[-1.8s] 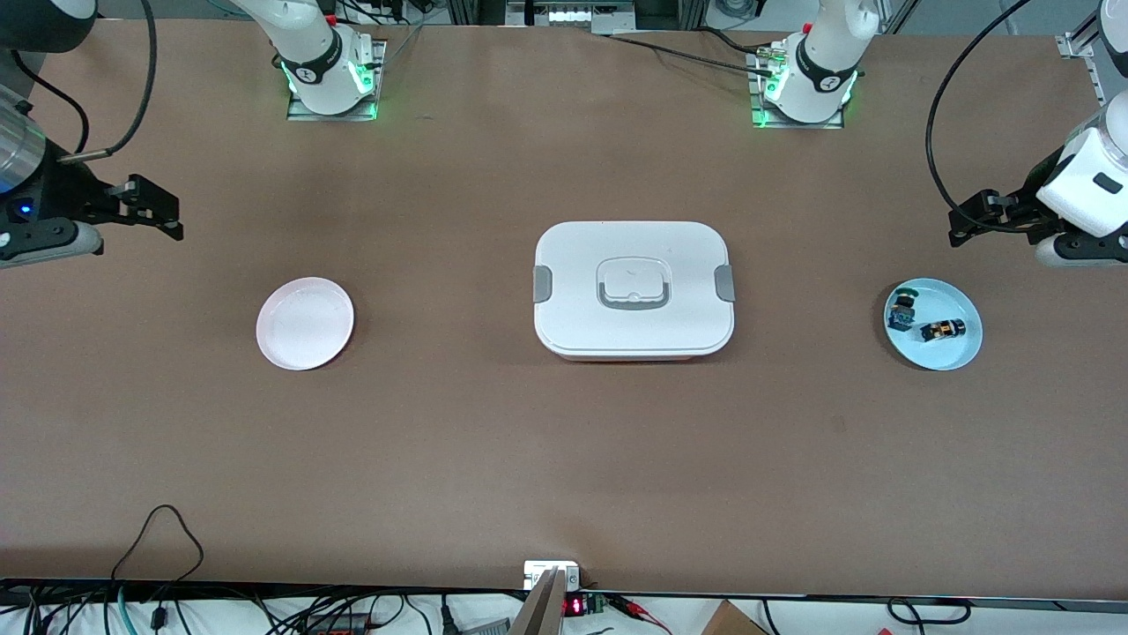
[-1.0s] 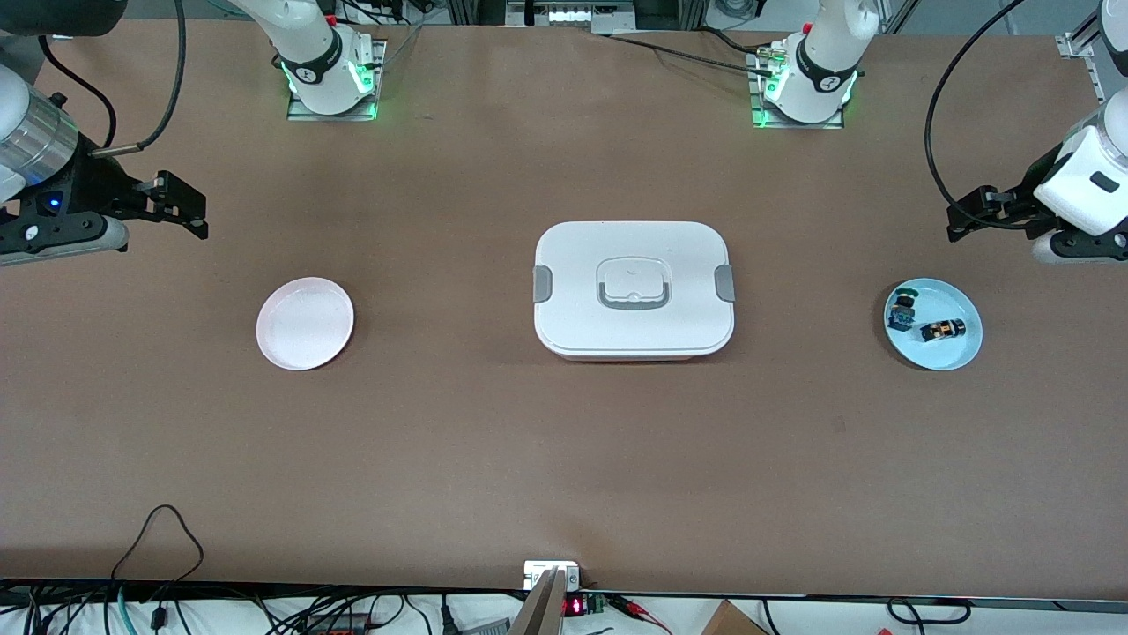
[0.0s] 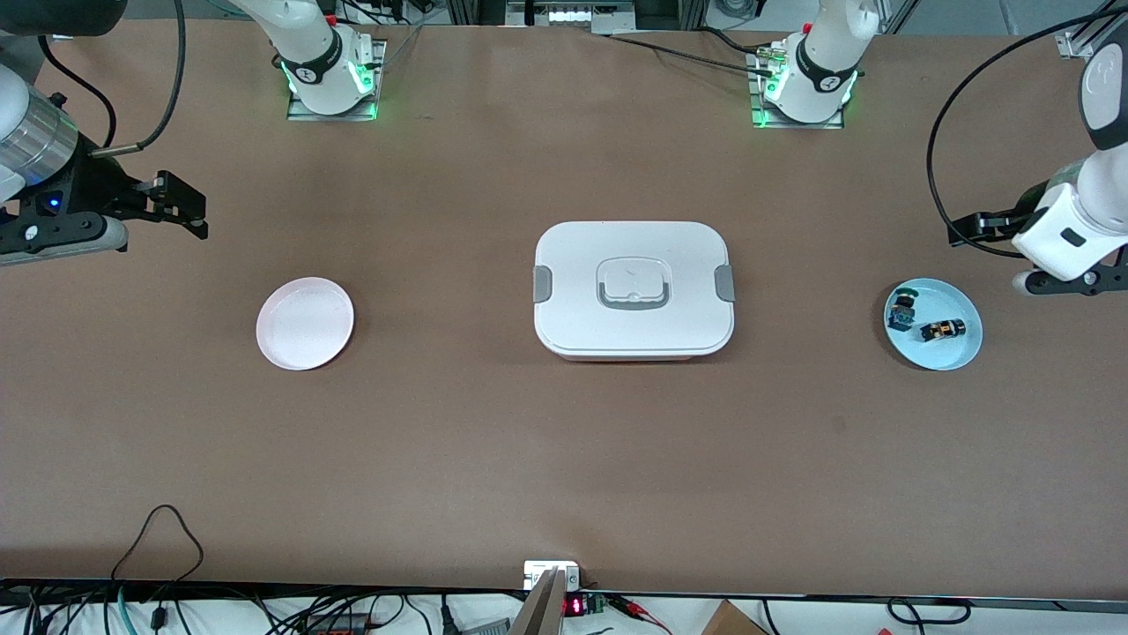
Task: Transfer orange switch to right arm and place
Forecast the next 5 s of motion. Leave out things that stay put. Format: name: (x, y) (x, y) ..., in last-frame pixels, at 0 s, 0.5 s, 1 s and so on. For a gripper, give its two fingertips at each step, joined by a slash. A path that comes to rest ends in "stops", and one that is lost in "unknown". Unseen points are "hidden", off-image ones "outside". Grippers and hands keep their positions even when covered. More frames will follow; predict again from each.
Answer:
orange and black switch: (943, 330) (943, 330) (943, 330) (943, 330) (943, 330) (943, 330) (942, 329) (957, 327) (973, 322) (918, 309) (873, 291)
robot's left gripper: (955, 240)/(1024, 235) (967, 265)/(1028, 254) (957, 322)/(1009, 311) (932, 334)/(979, 324) (932, 336)/(977, 326) (922, 334)/(967, 324) (922, 335)/(955, 328) (941, 336)/(977, 332) (958, 325)/(999, 327) (906, 310)/(942, 324) (858, 277)/(874, 310)
robot's right gripper: (128, 245)/(202, 234) (127, 245)/(201, 234) (127, 245)/(201, 234) (127, 245)/(201, 234) (127, 245)/(201, 234) (127, 245)/(201, 234) (127, 245)/(201, 234) (127, 246)/(201, 234) (135, 254)/(208, 243) (153, 243)/(224, 231) (212, 281)/(272, 270)

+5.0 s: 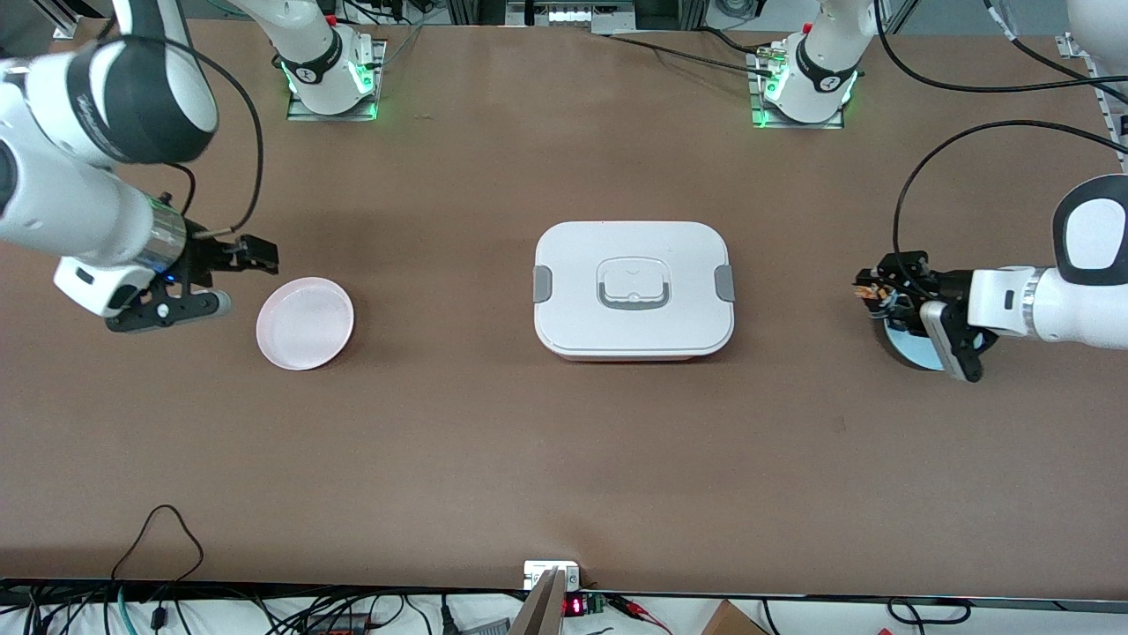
orange and black switch: (872, 291) (784, 296) (693, 286) (601, 265) (543, 252) (544, 252) (545, 253) (545, 256) (545, 259) (519, 273) (412, 265)
robot's left gripper: (857, 277)/(873, 310) (775, 271)/(769, 317) (677, 281)/(673, 329) (568, 250)/(565, 297) (531, 241)/(532, 288) (532, 241)/(532, 288) (532, 241)/(532, 288) (533, 243)/(534, 290) (536, 237)/(538, 295) (540, 238)/(543, 301) (587, 247)/(589, 313)
robot's right gripper: (212, 282)/(272, 270) (270, 290)/(319, 273) (342, 261)/(353, 232) (400, 262)/(380, 232) (468, 272)/(454, 243) (536, 270)/(527, 242) (547, 271)/(541, 247) (552, 272)/(551, 262) (552, 274)/(550, 264) (535, 283)/(533, 273) (430, 282)/(423, 270)

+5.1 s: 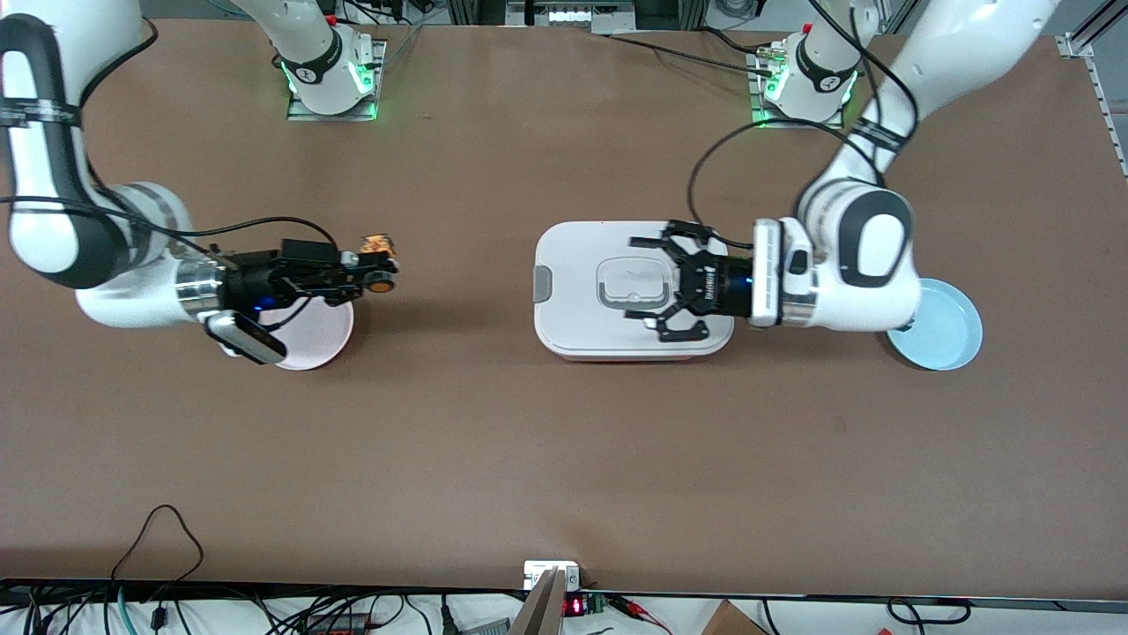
orange and black switch: (377, 261) (356, 252) (308, 259) (231, 264) (210, 257) (215, 256) (238, 276) (265, 302) (284, 313) (301, 319) (314, 323)
robot's left gripper: (625, 245)/(621, 311) (712, 240)/(700, 301) (787, 217)/(788, 272) (809, 204)/(845, 252) (875, 236)/(940, 270) (918, 267)/(996, 271) (955, 232)/(1028, 229) (949, 223)/(1019, 218) (949, 233)/(1021, 228) stops
robot's right gripper: (392, 272)/(383, 261) (368, 262)/(360, 251) (317, 269)/(317, 261) (232, 273)/(244, 269) (196, 264)/(217, 263) (208, 263)/(231, 262) (217, 274)/(239, 273) (251, 306)/(270, 306) (289, 324)/(306, 325) (300, 328)/(316, 329) (295, 331)/(326, 331)

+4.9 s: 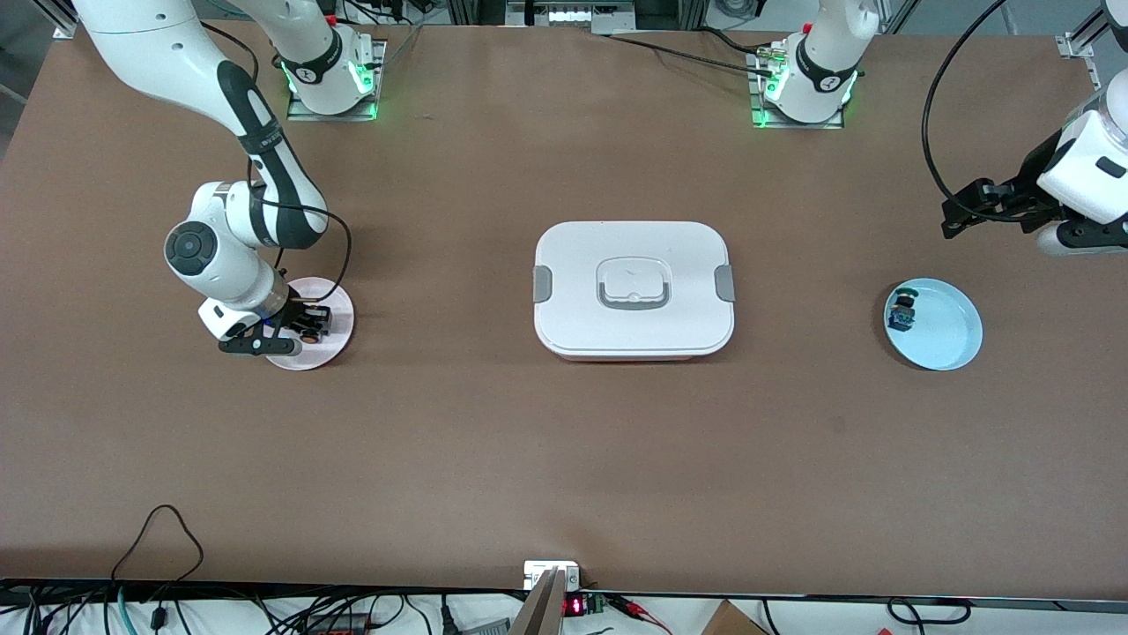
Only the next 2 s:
robot's right gripper: (301, 330)/(322, 331) (281, 330)/(321, 331) (228, 287)/(282, 285) (159, 240)/(223, 231) (146, 227)/(212, 216)

